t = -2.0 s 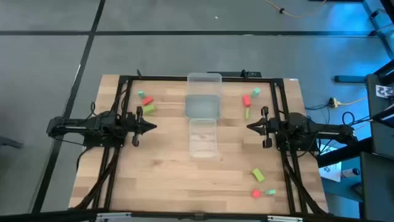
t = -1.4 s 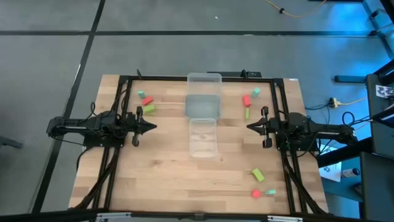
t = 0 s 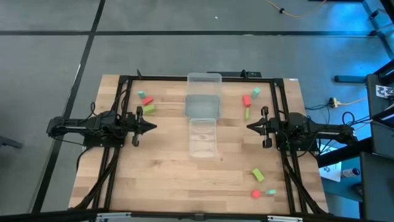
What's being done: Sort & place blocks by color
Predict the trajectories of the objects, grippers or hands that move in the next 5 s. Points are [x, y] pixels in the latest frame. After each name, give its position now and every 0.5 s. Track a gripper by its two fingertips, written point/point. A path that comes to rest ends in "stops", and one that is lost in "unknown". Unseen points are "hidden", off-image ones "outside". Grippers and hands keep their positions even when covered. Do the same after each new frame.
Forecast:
robot's right gripper: [247, 127]/[247, 126] [247, 127]/[247, 126] [247, 127]/[247, 126] [247, 127]/[247, 126] [248, 132]/[248, 131] [271, 103]/[270, 102] [244, 99]/[245, 97] [248, 108]/[257, 108] [243, 113]/[252, 115] [247, 117]/[254, 118] [251, 118]/[253, 118]

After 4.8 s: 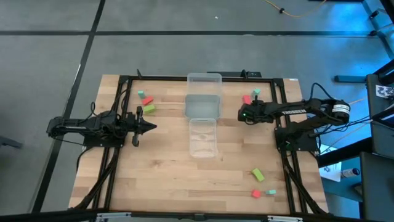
lime green block: hidden hidden hidden [229, 109] [230, 111] [230, 110] [226, 111] [219, 113] [213, 116] [210, 116] [209, 115]
robot's left gripper: [157, 127]/[157, 127] [157, 127]/[157, 127] [157, 127]/[157, 127] [157, 127]/[157, 127] [157, 127]/[157, 127] [149, 109]/[149, 109] [176, 107]/[176, 107] [202, 105]/[202, 111] [211, 111]/[211, 119] [211, 113]/[211, 119] [210, 113]/[211, 115]
robot's right gripper: [251, 118]/[254, 118] [247, 116]/[249, 116] [227, 111]/[227, 109] [227, 112]/[227, 110] [228, 116]/[227, 114] [228, 114]/[227, 112] [228, 114]/[228, 112] [217, 118]/[217, 116] [209, 119]/[209, 117] [208, 120]/[208, 117] [209, 122]/[208, 117]

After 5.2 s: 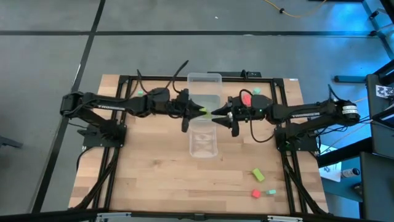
lime green block: [206, 113] [190, 106] [192, 108] [203, 128] hidden hidden [197, 134] stops
robot's left gripper: [206, 111]/[206, 112] [187, 100]/[187, 102] [190, 104]/[190, 106] [205, 130]/[205, 132] [203, 137]/[203, 139] [203, 132]/[203, 138] [205, 116]/[205, 123] [184, 97]/[184, 105] [180, 100]/[180, 108] [178, 95]/[180, 101] [149, 101]/[154, 106]
robot's right gripper: [213, 120]/[212, 113] [224, 105]/[225, 96] [225, 104]/[225, 95] [228, 99]/[229, 91] stops

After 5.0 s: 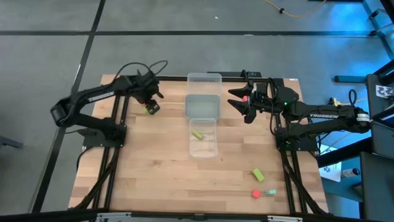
lime green block: [149, 109] [149, 109] [149, 109] [149, 109] [149, 109] [169, 99] [182, 103] [196, 108] [198, 110] [198, 110] [206, 127]
robot's left gripper: [149, 101]/[154, 106] [148, 104]/[153, 112] [148, 106]/[152, 114] [148, 107]/[151, 113] [149, 108]/[151, 112] [171, 99]/[173, 103] [194, 101]/[195, 106] [199, 107]/[200, 112] [199, 108]/[200, 113] [199, 108]/[200, 113] [210, 126]/[210, 131]

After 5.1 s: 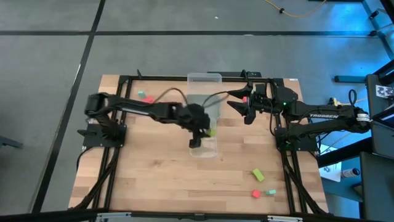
lime green block: [209, 133] hidden hidden hidden hidden hidden [199, 141] stops
robot's left gripper: [210, 131]/[209, 136] [206, 142]/[206, 146] [200, 139]/[200, 144] [201, 138]/[200, 144] [200, 138]/[200, 144] [203, 126]/[203, 132] [208, 111]/[209, 118] [211, 109]/[211, 116] [204, 100]/[204, 106] [182, 92]/[183, 98] [181, 91]/[183, 97]
robot's right gripper: [227, 102]/[228, 92] [227, 103]/[227, 93] [228, 102]/[228, 93] [228, 102]/[228, 93] [228, 102]/[228, 93] [228, 102]/[228, 93] [228, 102]/[228, 93] [228, 103]/[228, 93] [227, 103]/[228, 94] [244, 142]/[249, 136] [258, 173]/[266, 169]

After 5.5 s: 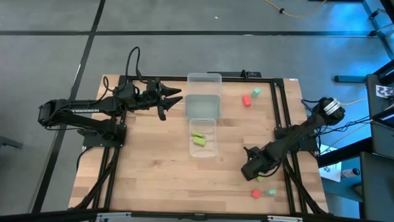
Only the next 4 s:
lime green block: [258, 175] [258, 175] [258, 175] [260, 176] [248, 168] [225, 142] [207, 107] [206, 110] [203, 125]
robot's left gripper: [181, 91]/[183, 97] [181, 91]/[183, 97] [181, 91]/[183, 97] [181, 90]/[182, 96] [181, 89]/[182, 95] [182, 94]/[183, 100] [183, 98]/[183, 105] stops
robot's right gripper: [254, 175]/[263, 171] [252, 176]/[261, 172] [255, 175]/[259, 173] [256, 177]/[261, 174] [250, 172]/[253, 168] [215, 142]/[215, 137] [206, 108]/[206, 103] [206, 109]/[206, 104] [202, 129]/[202, 124]

